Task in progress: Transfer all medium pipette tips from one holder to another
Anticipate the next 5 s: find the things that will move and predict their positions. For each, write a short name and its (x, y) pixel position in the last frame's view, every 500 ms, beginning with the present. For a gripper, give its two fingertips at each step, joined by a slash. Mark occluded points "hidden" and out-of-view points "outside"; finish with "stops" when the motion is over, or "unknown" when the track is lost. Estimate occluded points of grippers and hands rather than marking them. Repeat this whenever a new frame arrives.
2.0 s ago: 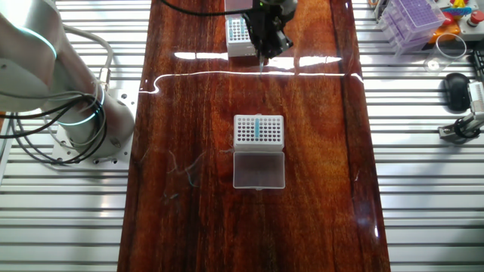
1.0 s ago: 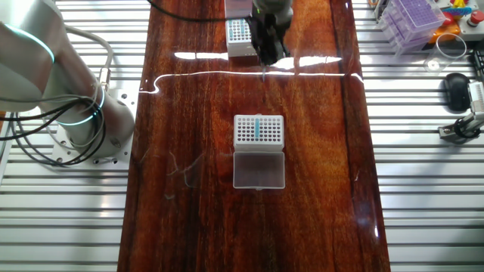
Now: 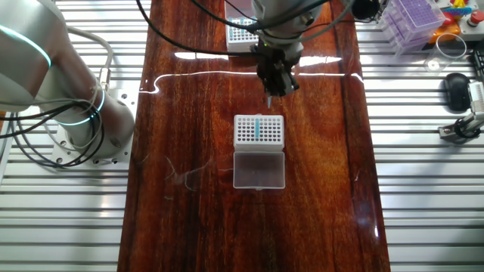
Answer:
blue pipette tip: (270, 100) (279, 109) (275, 116) (265, 121) (262, 124) stops
gripper: (269, 92)/(270, 93) (280, 104)/(281, 105) (275, 112)/(275, 114) (263, 118)/(264, 120) stops

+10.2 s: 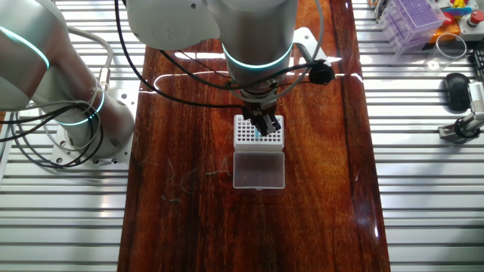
gripper: (260, 126)/(260, 127) (259, 126)/(260, 128) (260, 128)/(261, 130) (261, 129)/(262, 130) (261, 129)/(262, 130) (260, 126)/(263, 133) (260, 122)/(264, 129) (261, 108)/(265, 115) (261, 108)/(265, 115) (258, 83)/(262, 89) (257, 68)/(261, 75)

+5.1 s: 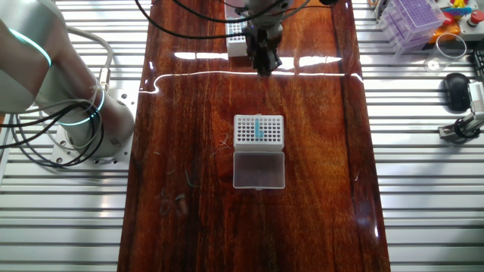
gripper: (257, 69)/(260, 75) (251, 52)/(254, 58) (253, 36)/(255, 42) (253, 33)/(255, 38) (254, 15)/(256, 20) (254, 11)/(256, 17) (255, 12)/(256, 17) (253, 14)/(255, 20) (253, 16)/(255, 22) stops

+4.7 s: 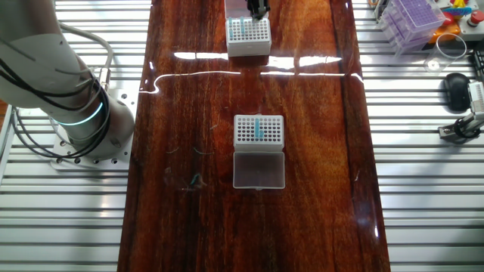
blue pipette tip: (253, 23) (253, 23) (251, 14) (250, 9) (250, 8) (251, 9) (254, 22) (258, 40) (263, 63) (264, 68) (263, 69)
gripper: (254, 17)/(255, 23) (254, 19)/(255, 21) (253, 12)/(253, 14) (251, 3)/(251, 4) outside/(253, 0) outside/(253, 1) (258, 25)/(259, 27) (261, 34)/(262, 36) (265, 59)/(266, 60) stops

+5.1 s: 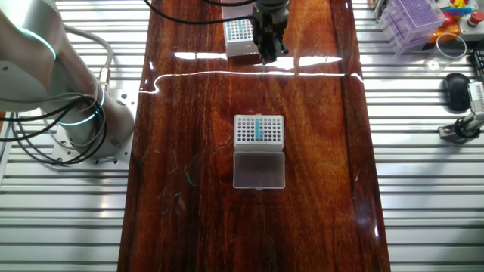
blue pipette tip: (263, 69) (265, 76) (264, 100) (262, 114) (265, 121) (264, 123) stops
gripper: (265, 59)/(266, 61) (266, 71)/(267, 73) (265, 93)/(266, 95) (264, 107)/(265, 109) (267, 113)/(268, 115) (267, 117)/(268, 119) stops

